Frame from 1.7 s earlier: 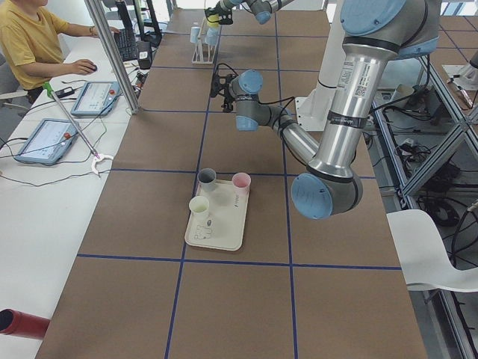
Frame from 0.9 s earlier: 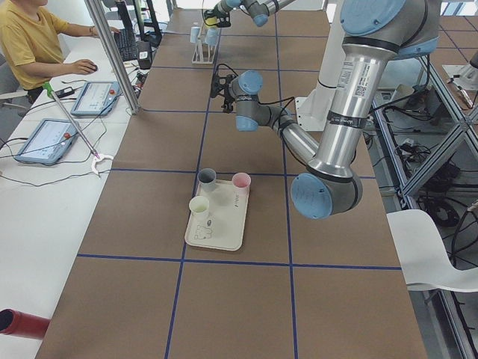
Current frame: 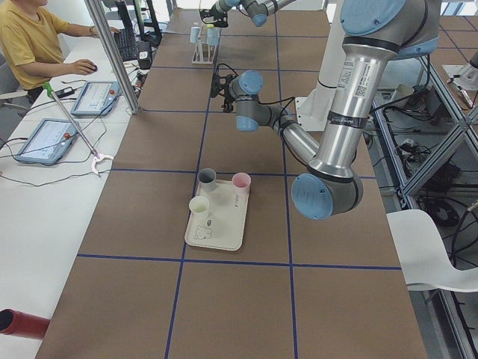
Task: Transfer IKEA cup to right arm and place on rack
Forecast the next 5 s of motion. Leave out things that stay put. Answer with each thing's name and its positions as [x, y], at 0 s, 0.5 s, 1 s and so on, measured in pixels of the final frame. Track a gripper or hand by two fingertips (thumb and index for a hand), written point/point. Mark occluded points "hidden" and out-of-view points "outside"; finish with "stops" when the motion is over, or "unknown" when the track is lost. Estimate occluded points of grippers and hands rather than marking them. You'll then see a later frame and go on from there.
pink cup: [241, 184] [241, 184] [241, 184] [241, 184] [241, 184] [241, 184] [241, 184] [241, 184] [241, 184] [241, 184] [239, 167]
robot's left gripper: [223, 107]/[226, 87] [222, 124]/[227, 105] [215, 154]/[224, 136] [217, 178]/[225, 161] [216, 198]/[224, 180] [219, 199]/[227, 181] [226, 199]/[234, 180] [232, 198]/[240, 181] [235, 194]/[238, 187] [236, 191]/[237, 190] [238, 185]/[238, 184]
robot's right gripper: [214, 20]/[203, 19] [217, 36]/[205, 28] [226, 57]/[215, 45] [234, 72]/[225, 60] stops

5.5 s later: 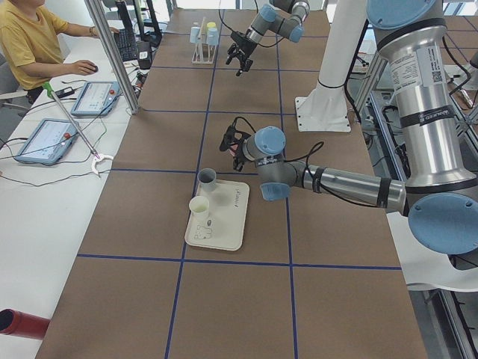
pink cup: [237, 148] [229, 98] [234, 74] [239, 73] [243, 73] [247, 73] stops
robot's left gripper: [235, 157]/[236, 157] [230, 107]/[230, 106] [236, 85]/[236, 84] [242, 81]/[242, 80] [246, 82]/[246, 82] [248, 83]/[248, 82] stops
robot's right gripper: [237, 75]/[228, 65] [249, 79]/[236, 71] [257, 83]/[242, 77] stops

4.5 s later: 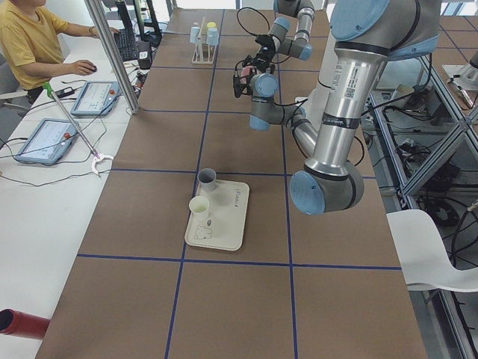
pink cup: [249, 74] [249, 74] [248, 74] [242, 73] [236, 72] [229, 66] [220, 53] [211, 40] [208, 32] [210, 30] [211, 28]
hand (as seen, by keyboard) on the right: [111, 34]/[119, 31] [111, 34]/[119, 32] [110, 34]/[118, 33] [106, 36]/[113, 34] [102, 38]/[108, 36] [100, 39]/[104, 38] stops
robot's left gripper: [250, 84]/[250, 83] [250, 84]/[250, 83] [250, 84]/[250, 82] [249, 90]/[249, 73] [244, 100]/[245, 80] [242, 111]/[245, 91] stops
robot's right gripper: [259, 83]/[243, 76] [258, 82]/[244, 77] [257, 82]/[245, 77] [257, 82]/[245, 77] [249, 80]/[238, 75] [231, 75]/[221, 67] [220, 64]/[211, 55] [213, 43]/[204, 35] [212, 28]/[202, 24] [214, 25]/[204, 23] [215, 25]/[205, 23]

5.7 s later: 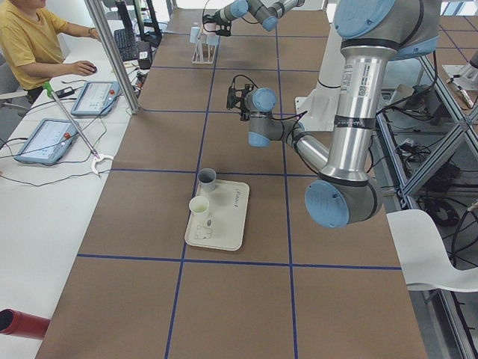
pink cup: [211, 28] [211, 30] [211, 32] [211, 35] [211, 37] [212, 39] stops
robot's left gripper: [241, 113]/[244, 93] [241, 113]/[244, 93] [241, 113]/[244, 94] [241, 114]/[244, 94] [241, 113]/[244, 94] [241, 113]/[244, 94] [241, 114]/[244, 94] [231, 134]/[236, 114] [206, 170]/[216, 153] [181, 210]/[194, 193] [172, 221]/[184, 204]
robot's right gripper: [214, 24]/[205, 23] [214, 26]/[205, 25] [214, 27]/[205, 27] [214, 29]/[205, 28] [215, 30]/[205, 29] [215, 30]/[205, 29] [213, 32]/[202, 29] [217, 48]/[206, 39] [220, 61]/[210, 47] [223, 66]/[216, 53] [227, 71]/[220, 59]

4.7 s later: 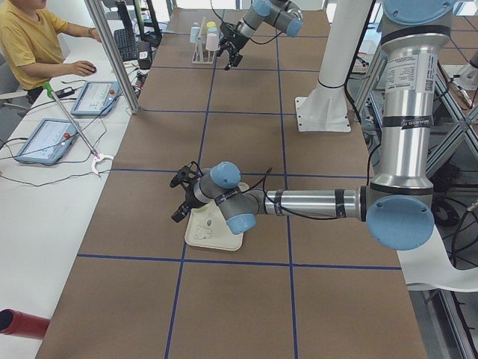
cream cup: [199, 207] [199, 207] [199, 207] [199, 207] [199, 207] [198, 204] [197, 185] [206, 132] [215, 79] [224, 75] [232, 73]
robot's left gripper: [174, 217]/[188, 200] [174, 223]/[186, 204] [185, 219]/[195, 199] [190, 217]/[196, 203] [192, 215]/[195, 208] [194, 209]/[194, 208] [189, 191]/[189, 191] [199, 130]/[199, 130] [216, 88]/[216, 87] [226, 79]/[226, 79] [236, 81]/[235, 80]
robot's right gripper: [226, 69]/[218, 56] [228, 71]/[220, 59] [228, 71]/[220, 59] [228, 72]/[220, 59] [228, 72]/[220, 59] [228, 72]/[220, 59] [226, 73]/[218, 60] [232, 80]/[223, 70] [239, 78]/[228, 69] [249, 79]/[235, 71] [251, 80]/[237, 72]

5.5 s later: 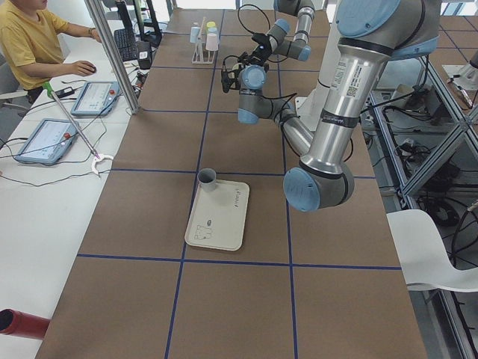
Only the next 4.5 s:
cream cup: [239, 72] [241, 72] [241, 72] [241, 72] [241, 72] [241, 72] [241, 72] [230, 68] [215, 63] [205, 60]
robot's left gripper: [240, 81]/[240, 81] [242, 81]/[242, 81] [241, 82]/[241, 81] [241, 82]/[241, 82] [241, 82]/[241, 82] [241, 82]/[241, 81] [239, 87]/[239, 75] [235, 97]/[236, 77] [233, 101]/[235, 81] [232, 102]/[234, 83]
robot's right gripper: [251, 80]/[237, 72] [252, 80]/[237, 72] [252, 81]/[238, 72] [251, 80]/[239, 73] [251, 80]/[239, 74] [250, 80]/[239, 74] [250, 80]/[239, 74] [241, 78]/[232, 71] [221, 75]/[214, 66] [203, 56]/[194, 47]

